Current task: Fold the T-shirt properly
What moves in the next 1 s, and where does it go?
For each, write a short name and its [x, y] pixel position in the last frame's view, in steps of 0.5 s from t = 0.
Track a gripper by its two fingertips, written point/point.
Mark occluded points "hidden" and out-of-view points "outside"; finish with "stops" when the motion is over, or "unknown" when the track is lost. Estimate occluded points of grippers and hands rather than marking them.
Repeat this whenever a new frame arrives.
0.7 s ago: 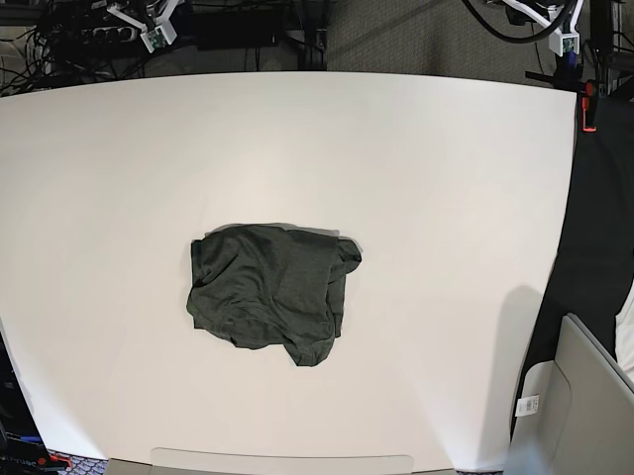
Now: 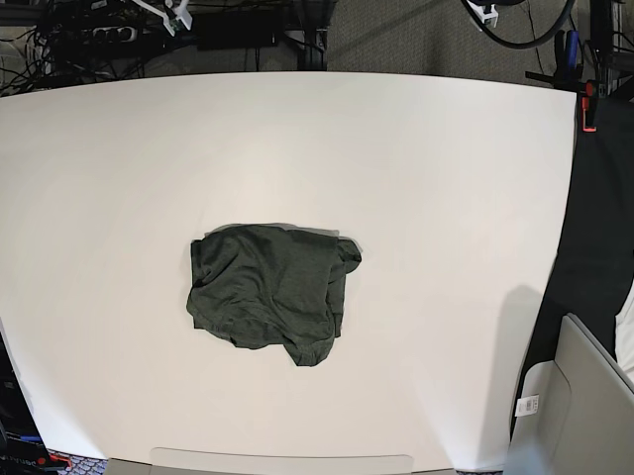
robot's right gripper: outside outside [246, 24]/[244, 24]

